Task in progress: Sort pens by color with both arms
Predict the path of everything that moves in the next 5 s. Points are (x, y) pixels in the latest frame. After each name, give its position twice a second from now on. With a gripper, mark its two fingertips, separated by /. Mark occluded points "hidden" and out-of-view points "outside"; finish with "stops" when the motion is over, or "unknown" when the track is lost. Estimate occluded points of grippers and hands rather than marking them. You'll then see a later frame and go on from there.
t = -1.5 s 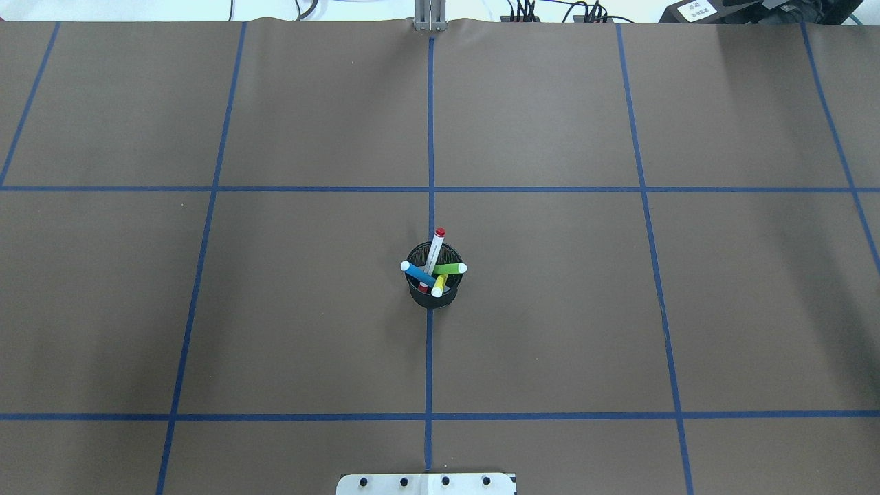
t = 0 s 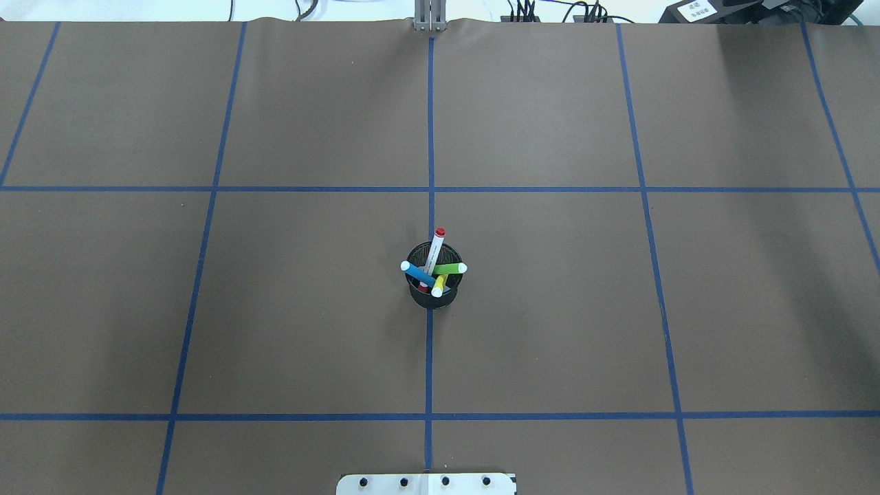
robot's left gripper: outside outside outside/(7, 107) (96, 122)/(145, 130) (204, 165)/(257, 176) (296, 198)/(347, 213) (357, 209)/(408, 221) (382, 244)/(426, 256) (395, 262)/(423, 270) (398, 273)/(424, 281) (400, 277)/(423, 284)
robot's right gripper: outside (874, 122)/outside (832, 127)/(877, 103) (829, 129)/(874, 105) (830, 132)/(875, 108) stops

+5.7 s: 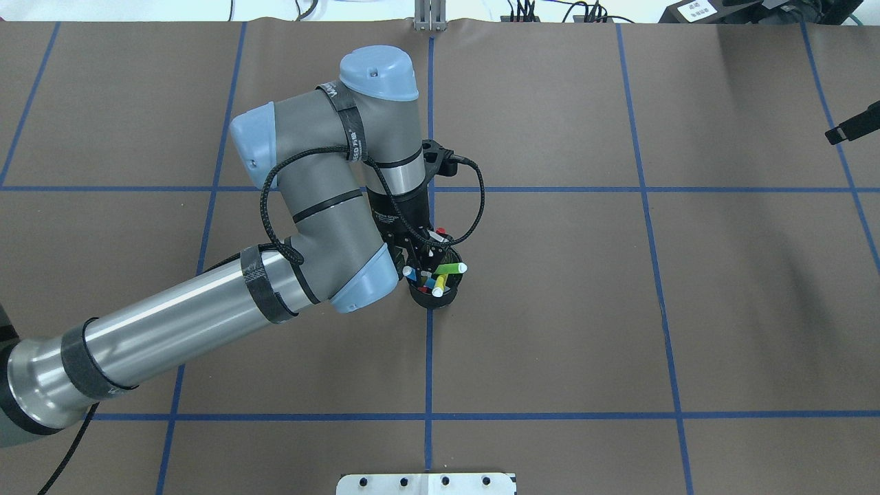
blue pen: (424, 279) (428, 273) (431, 250) (433, 226) (436, 198) (438, 154) (457, 108) hidden hidden hidden (531, 157)
green pen: (443, 269) (435, 257) (436, 256) (438, 256) (441, 250) (451, 250) stops
yellow pen: (441, 279) (441, 263) (443, 257) (444, 252) (448, 249) (453, 260) (454, 266) hidden hidden hidden hidden
black mesh pen cup: (433, 275) (434, 274) (440, 269) (447, 263) (451, 260) (451, 260) (451, 260) (451, 260) (451, 260) (451, 260) hidden
robot's left gripper: (402, 276)/(423, 283) (406, 277)/(420, 281) (415, 269)/(425, 272) (413, 239)/(424, 242) (411, 206)/(423, 208) (425, 166)/(437, 163) (452, 110)/(462, 105) (491, 110)/(501, 106) (499, 152)/(509, 149) (509, 155)/(519, 153) (511, 153)/(526, 150)

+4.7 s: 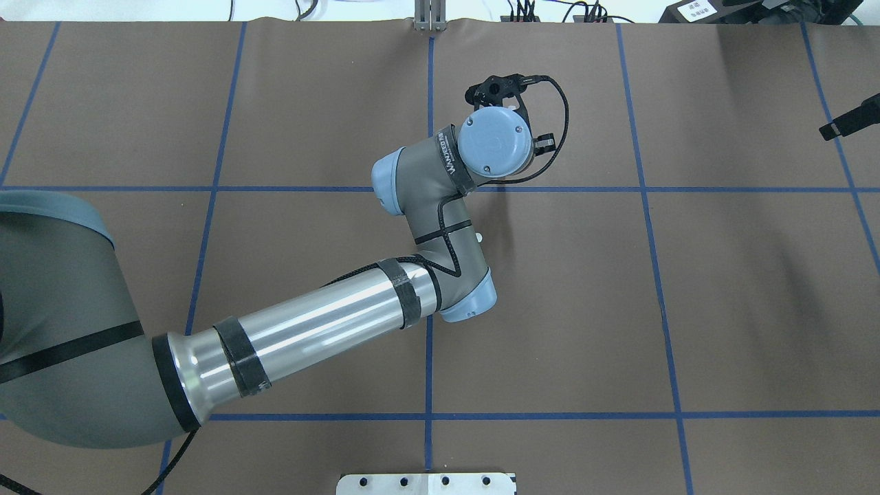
blue pen: hidden (536, 157) (564, 159) (573, 159) (577, 159) (577, 159) hidden (577, 159) stops
robot's left gripper: (512, 155)/(522, 153) (505, 152)/(530, 147) (503, 144)/(554, 136) (452, 145)/(505, 139) (362, 152)/(420, 151) (248, 175)/(304, 185) (205, 177)/(258, 194) (152, 176)/(201, 199) stops
robot's right gripper: (826, 133)/(871, 110) (826, 134)/(870, 112) (812, 129)/(858, 108) (748, 121)/(796, 110) (669, 125)/(720, 121) (586, 143)/(643, 140) (483, 174)/(544, 172) (390, 194)/(450, 188) (393, 217)/(437, 208) (416, 233)/(441, 227) (427, 239)/(438, 237)

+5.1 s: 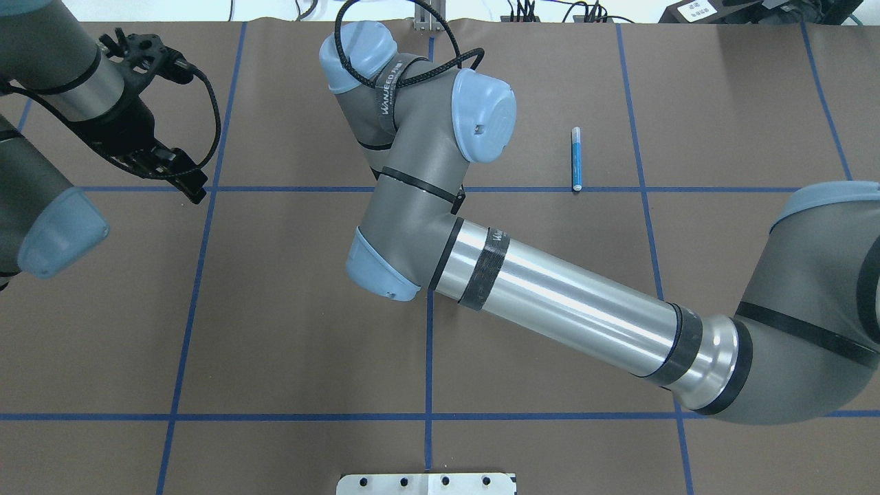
white marker with red cap: hidden hidden hidden (459, 120) hidden hidden hidden (542, 128) (540, 132) (536, 141) (532, 148)
robot's left gripper: (150, 174)/(199, 198) (151, 175)/(200, 199) (154, 181)/(202, 204) (155, 182)/(203, 205) (158, 180)/(206, 203) (162, 178)/(209, 201) (165, 175)/(213, 199) (167, 174)/(214, 198) stops
robot's right gripper: (428, 240)/(439, 237) (422, 230)/(433, 227) (422, 188)/(435, 186) (445, 129)/(457, 127) (476, 96)/(487, 95) (506, 82)/(516, 83) (532, 83)/(542, 84) (539, 105)/(548, 107) (537, 129)/(547, 131) (531, 140)/(550, 143) (519, 137)/(554, 142)

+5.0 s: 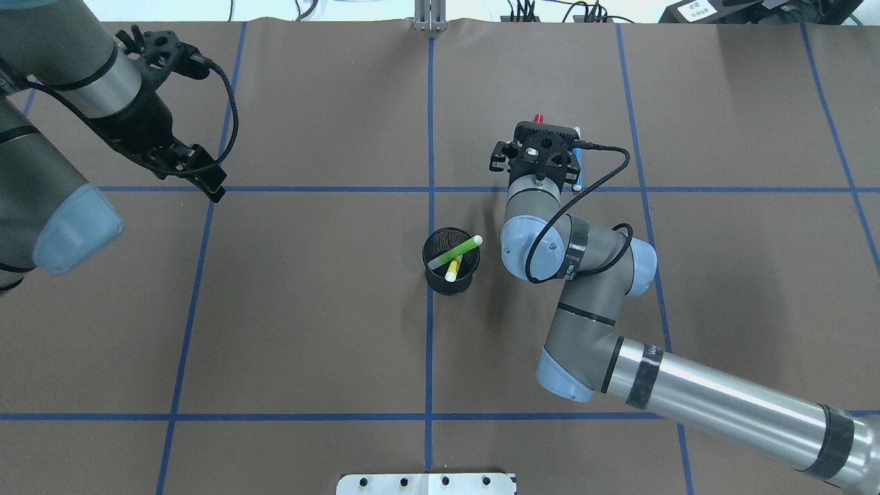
robot's left gripper: (170, 175)/(219, 196) (190, 176)/(242, 192) (242, 196)/(301, 201) (332, 205)/(394, 194) (408, 223)/(465, 203) (445, 239)/(495, 215) (455, 252)/(501, 230) (465, 253)/(491, 241) (466, 251)/(489, 241) (466, 248)/(485, 240) (469, 245)/(481, 241)
robot's right gripper: (520, 138)/(553, 143) (513, 126)/(561, 134) (531, 119)/(582, 121) (599, 85)/(655, 74) (669, 56)/(723, 35) (678, 51)/(732, 28) stops

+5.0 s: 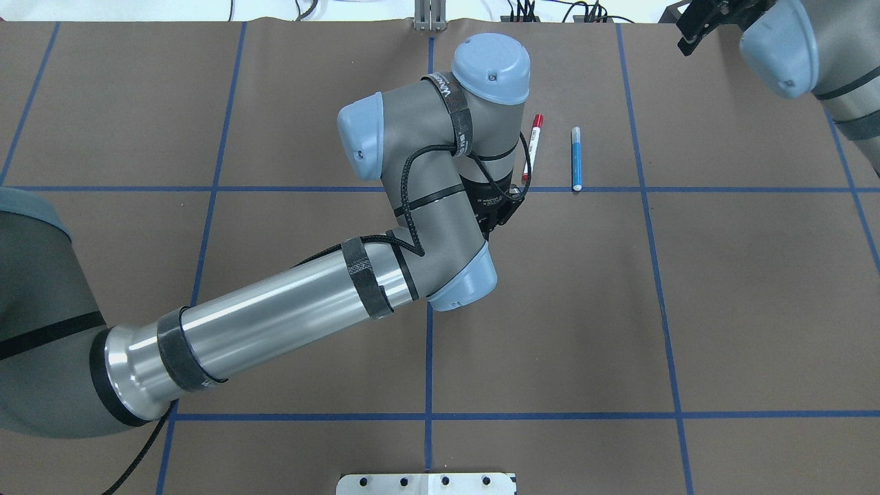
green pen: hidden hidden hidden hidden (448, 210) (447, 165) hidden hidden (458, 99) (471, 127) (478, 141)
robot's left gripper: (469, 245)/(481, 241) (471, 244)/(482, 240) (468, 242)/(478, 238) (459, 239)/(470, 234) (453, 214)/(465, 210) (445, 165)/(458, 162) (446, 127)/(459, 125) (456, 93)/(467, 94) (453, 101)/(462, 102) (465, 135)/(474, 137) (471, 147)/(481, 150)

